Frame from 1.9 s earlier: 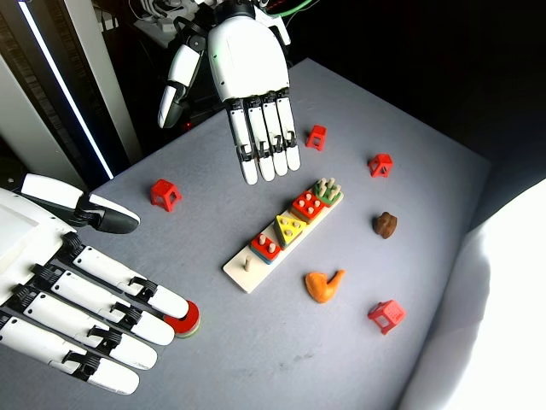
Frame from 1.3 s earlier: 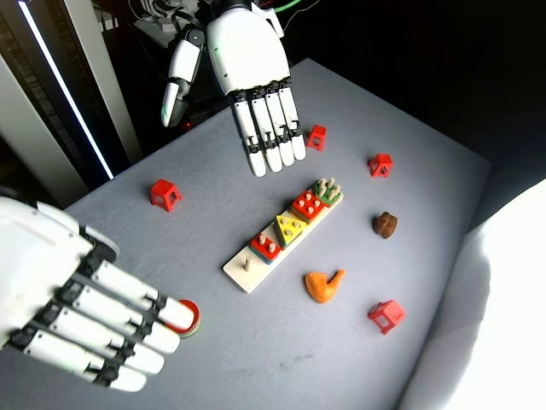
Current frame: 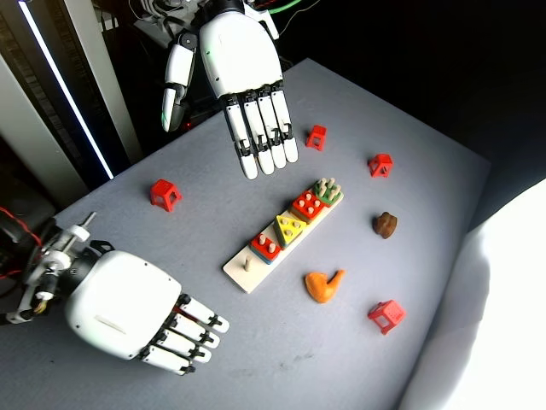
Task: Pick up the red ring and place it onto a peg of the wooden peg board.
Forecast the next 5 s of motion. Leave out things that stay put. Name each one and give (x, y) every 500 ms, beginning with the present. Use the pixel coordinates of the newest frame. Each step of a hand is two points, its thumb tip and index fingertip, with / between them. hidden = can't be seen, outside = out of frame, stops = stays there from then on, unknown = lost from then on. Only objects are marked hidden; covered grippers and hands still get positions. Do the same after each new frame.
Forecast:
left robot hand: (160, 299)/(227, 328) (168, 306)/(228, 330) (169, 307)/(209, 324) (170, 308)/(201, 322) (184, 297)/(215, 312) (222, 258)/(253, 272) (239, 242)/(270, 255) (238, 240)/(268, 253) (240, 239)/(270, 252) (240, 237)/(270, 250) (238, 234)/(268, 247)
right robot hand: (169, 130)/(253, 178) (165, 129)/(248, 178) (165, 128)/(243, 176) (162, 128)/(241, 177) stops

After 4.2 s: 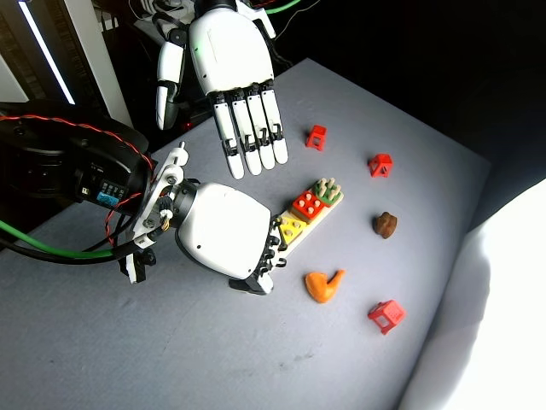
left robot hand: (241, 239)/(270, 252) (239, 236)/(269, 248) (237, 233)/(267, 246) (236, 239)/(266, 252) (237, 238)/(267, 251) (237, 235)/(267, 247) (241, 235)/(272, 245) (240, 234)/(275, 243) (239, 234)/(284, 244) (219, 237)/(285, 257) (163, 243)/(245, 281)

